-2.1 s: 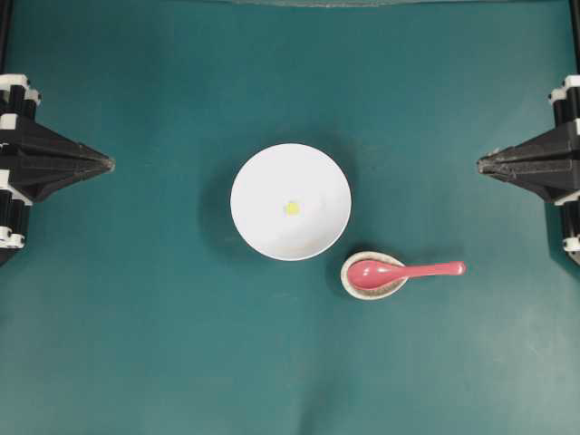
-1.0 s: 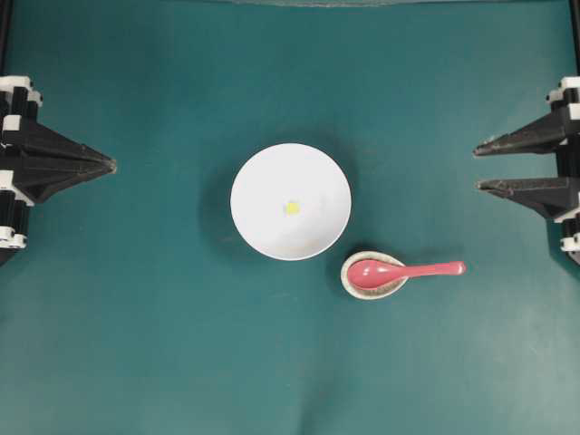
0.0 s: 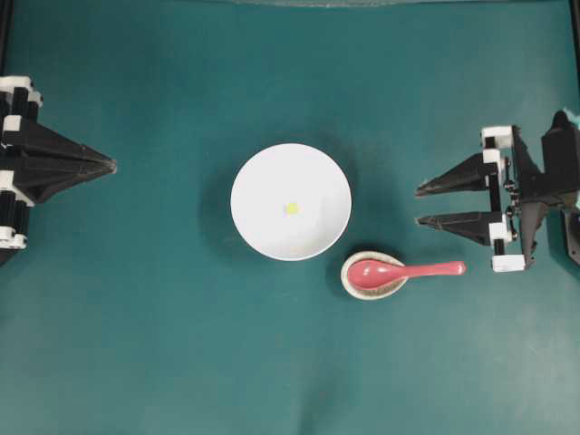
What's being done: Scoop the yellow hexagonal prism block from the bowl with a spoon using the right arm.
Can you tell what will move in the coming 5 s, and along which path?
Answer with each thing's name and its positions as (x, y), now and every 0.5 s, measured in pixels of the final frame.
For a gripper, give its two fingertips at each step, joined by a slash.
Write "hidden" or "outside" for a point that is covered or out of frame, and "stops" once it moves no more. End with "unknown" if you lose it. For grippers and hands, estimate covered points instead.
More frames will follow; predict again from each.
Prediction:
red spoon: (399, 272) (399, 272) (399, 272) (399, 272) (399, 272) (399, 273) (395, 270) (374, 245) (352, 219) (333, 198) (329, 197)
robot's right gripper: (427, 230)/(425, 177) (432, 262)/(426, 211) (429, 284)/(422, 236) (421, 291)/(415, 245) (421, 293)/(416, 247) (420, 285)/(417, 255) (420, 284)/(416, 252) (401, 269)/(398, 235) (376, 226)/(379, 195) (351, 211)/(357, 182) (348, 206)/(355, 178)

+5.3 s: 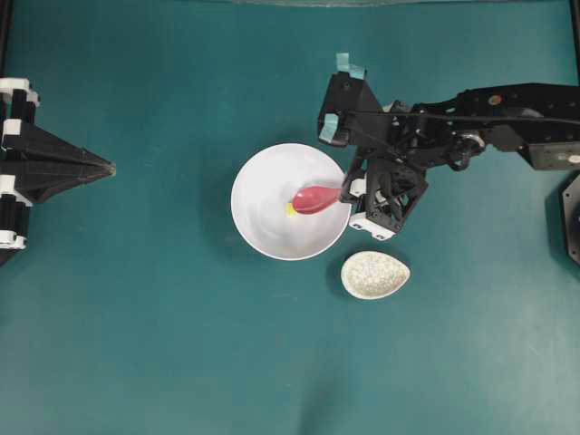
red spoon: (326, 197) (317, 200) (306, 201) (295, 193) (280, 188) (282, 179) (304, 190) (327, 206) (328, 216) (315, 211) (300, 204)
yellow hexagonal block: (292, 208) (280, 208) (267, 208) (262, 213) (281, 211) (286, 210) (286, 210) (286, 210) (287, 210) (280, 204) (272, 194)
robot's right gripper: (347, 210)/(355, 182) (345, 214)/(352, 187) (324, 210)/(332, 183) (310, 202)/(318, 175) (294, 196)/(302, 168) (298, 190)/(306, 161) (322, 195)/(333, 167) (349, 218)/(362, 191) (346, 230)/(359, 204) (329, 226)/(341, 200) (312, 217)/(324, 191)

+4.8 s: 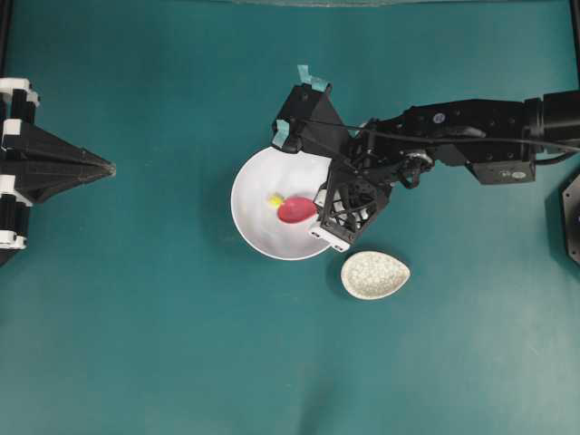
red spoon: (307, 208) (290, 200) (280, 193) (294, 179) (325, 185) (344, 194) (337, 202) (320, 208) (298, 205) (284, 199) (276, 196)
yellow hexagonal block: (276, 201) (266, 185) hidden (297, 215) (297, 215) (297, 215) (297, 215) (287, 214) (264, 207) (252, 200) (250, 195)
robot's right gripper: (320, 221)/(332, 195) (301, 210)/(313, 184) (292, 203)/(303, 176) (308, 189)/(319, 159) (341, 197)/(352, 167) (362, 210)/(375, 182) (352, 218)/(366, 190) (329, 220)/(342, 193) (310, 216)/(323, 190) (290, 207)/(301, 180) (288, 207)/(299, 179)

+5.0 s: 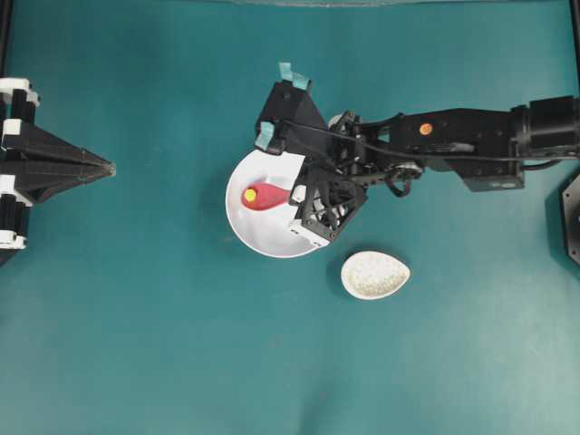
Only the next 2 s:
red spoon: (275, 196) (283, 196) (302, 184) (312, 174) (314, 170)
yellow hexagonal block: (250, 195) (256, 195) (277, 182) (284, 170) (285, 167)
robot's right gripper: (287, 207)/(299, 179) (299, 208)/(309, 180) (325, 200)/(333, 171) (340, 188)/(346, 156) (341, 187)/(347, 155)

